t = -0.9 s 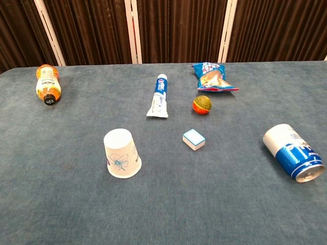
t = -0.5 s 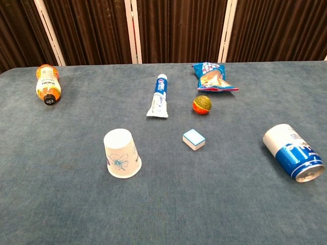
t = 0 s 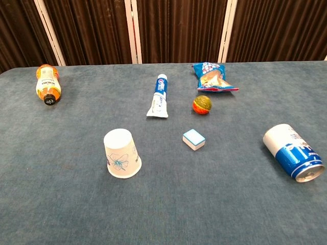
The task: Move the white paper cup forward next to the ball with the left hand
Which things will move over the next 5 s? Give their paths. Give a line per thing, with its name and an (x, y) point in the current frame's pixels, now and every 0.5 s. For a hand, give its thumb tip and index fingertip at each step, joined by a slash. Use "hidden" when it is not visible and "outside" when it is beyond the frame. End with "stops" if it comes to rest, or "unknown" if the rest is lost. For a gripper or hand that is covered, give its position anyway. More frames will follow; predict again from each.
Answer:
white paper cup with flower print: (122, 154) (122, 154) (122, 154) (122, 154) (126, 153) (138, 131) (161, 114) (188, 119) (196, 127) (194, 131) (193, 131)
white robot hand with black fingers: outside (31, 122)/(72, 64) (69, 138)/(108, 88) (99, 150)/(134, 107) (111, 152)/(136, 125) (127, 133)/(147, 108) (155, 115)/(173, 90) (185, 120)/(201, 95) (194, 129)/(210, 103) (184, 130)/(205, 95) (104, 111)/(127, 60)

